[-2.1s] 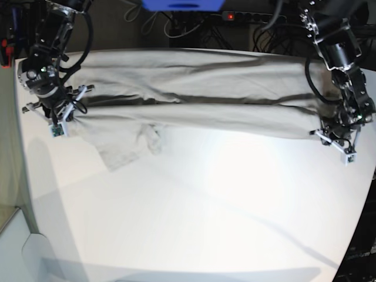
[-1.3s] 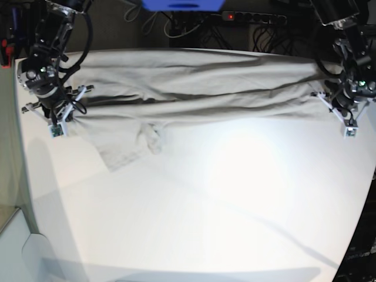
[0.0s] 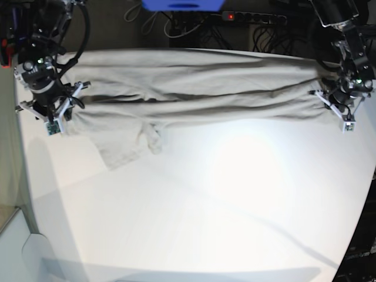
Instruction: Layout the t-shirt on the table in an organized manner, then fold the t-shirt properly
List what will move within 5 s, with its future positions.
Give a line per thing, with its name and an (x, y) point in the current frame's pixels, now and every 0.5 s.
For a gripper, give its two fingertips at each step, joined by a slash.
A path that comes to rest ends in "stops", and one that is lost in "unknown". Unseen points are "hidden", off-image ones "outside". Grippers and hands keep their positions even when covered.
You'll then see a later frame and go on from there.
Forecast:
robot's right gripper: (69, 118)/(61, 121) (78, 113)/(64, 117) (66, 118)/(66, 118) (60, 106)/(60, 106) (67, 93)/(67, 93) (84, 139)/(65, 146) (109, 155)/(91, 161) (106, 150)/(105, 150) (66, 133)/(65, 134) (73, 84)/(72, 85) (81, 71)/(72, 74)

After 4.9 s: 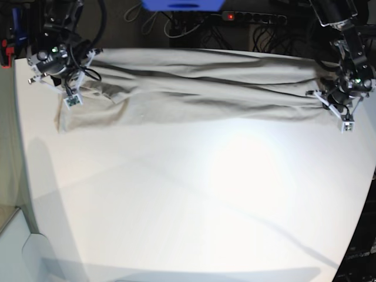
grey t-shirt: (189, 88) (188, 87) (186, 86) (188, 87) (190, 90) (190, 86) (186, 90) (175, 89) (168, 88) (165, 88) (165, 88)
robot's left gripper: (326, 105)/(324, 105) (329, 104)/(318, 103) (339, 99)/(319, 96) (340, 93)/(321, 91) (325, 102)/(322, 103) (331, 90)/(328, 90) (311, 128)/(308, 128) (244, 117)/(241, 117) (203, 112)/(200, 112) (181, 109)/(178, 108) (182, 97)/(179, 96)
robot's right gripper: (76, 76)/(75, 76) (79, 73)/(63, 79) (94, 85)/(78, 92) (95, 90)/(78, 96) (94, 93)/(78, 100) (93, 90)/(78, 96) (87, 90)/(72, 97) (78, 100)/(63, 107) (78, 100)/(63, 107) (79, 105)/(63, 111) (79, 105)/(64, 112)

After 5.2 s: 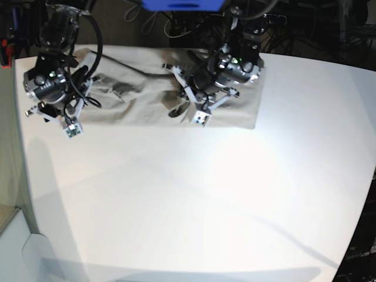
grey t-shirt: (164, 88) (164, 88) (164, 88) (164, 88) (165, 88) (168, 90) (172, 94) (175, 96) (177, 96) (181, 96) (197, 96)
robot's left gripper: (183, 94)/(180, 93) (181, 104)/(174, 101) (223, 120)/(215, 118) (274, 110)/(243, 107) (263, 100)/(239, 99) (255, 104)/(250, 104) (264, 103)/(259, 103) stops
robot's right gripper: (82, 105)/(66, 112) (83, 104)/(68, 111) (84, 104)/(68, 111) (83, 107)/(68, 114) (84, 106)/(68, 113) (82, 96)/(64, 102) (91, 93)/(71, 99) (103, 101)/(85, 105) (99, 103)/(97, 104) (110, 115)/(108, 116) (180, 117)/(179, 118)

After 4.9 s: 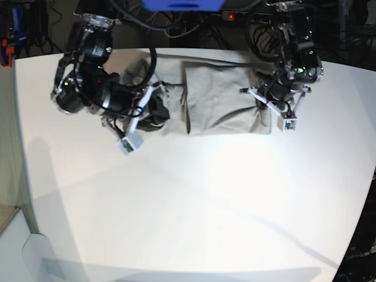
grey t-shirt: (194, 96) (208, 96) (216, 99) (216, 100) (216, 100) (217, 100) (218, 100) (220, 100) (223, 100) stops
robot's left gripper: (264, 105)/(260, 105) (264, 105)/(260, 105) (262, 107)/(258, 107) (270, 112)/(247, 113) (271, 117)/(248, 119) (318, 105)/(296, 112) (355, 77)/(336, 86) (355, 78)/(336, 87) stops
robot's right gripper: (165, 118)/(164, 119) (211, 108)/(210, 109) (256, 117)/(255, 118) (257, 124)/(256, 125) (258, 127)/(257, 128) (257, 123)/(256, 124) (260, 131)/(259, 132) (280, 114)/(270, 129) (211, 146)/(202, 154) (202, 127)/(200, 128) (246, 89)/(245, 90)

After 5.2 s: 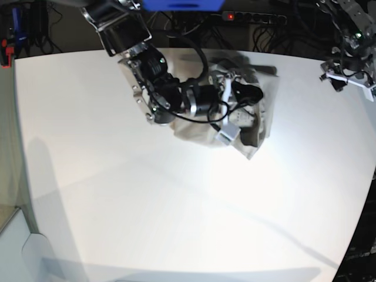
grey t-shirt: (223, 100) (223, 100) (224, 100) (224, 100) (224, 100) (224, 100) (224, 100) (232, 100) (241, 100) (251, 97) (257, 95)
robot's left gripper: (355, 79)/(336, 88) (347, 78)/(325, 82) (332, 81)/(310, 82) (294, 94)/(273, 92) (277, 92)/(255, 92) (270, 89)/(249, 89) (250, 88)/(242, 88) (284, 91)/(282, 91) (294, 93)/(292, 93) (315, 83)/(306, 85) (334, 81)/(303, 90)
robot's right gripper: (259, 95)/(258, 96) (256, 95)/(249, 104) (226, 102)/(218, 113) (192, 112)/(183, 123) (189, 112)/(180, 122) (189, 112)/(179, 122) (189, 113)/(179, 123) (185, 118)/(175, 128) (187, 117)/(177, 127) (186, 115)/(176, 126) (184, 113)/(174, 123)

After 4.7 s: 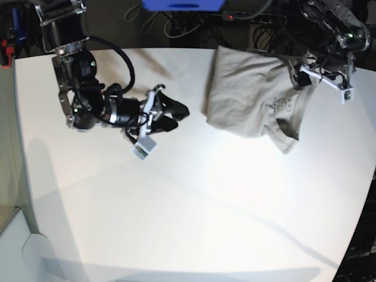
grey t-shirt: (257, 95) (257, 95) (257, 95) (255, 96) (245, 106) (216, 114) (183, 122) (181, 127) (182, 127) stops
robot's left gripper: (325, 79)/(296, 86) (334, 99)/(302, 105) (314, 119)/(278, 112) (306, 112)/(273, 107) (280, 126)/(254, 120) (237, 147)/(233, 144) (185, 155)/(183, 149) (180, 158)/(179, 152) (183, 167)/(179, 148) (204, 217)/(183, 184) (332, 188)/(295, 175)
robot's right gripper: (186, 115)/(177, 125) (182, 113)/(172, 123) (181, 112)/(172, 123) (181, 114)/(172, 124) (174, 114)/(164, 125) (115, 136)/(104, 143) (70, 129)/(59, 132) (69, 124)/(58, 126) (70, 121)/(59, 123) (74, 125)/(62, 128) (130, 134)/(122, 139)

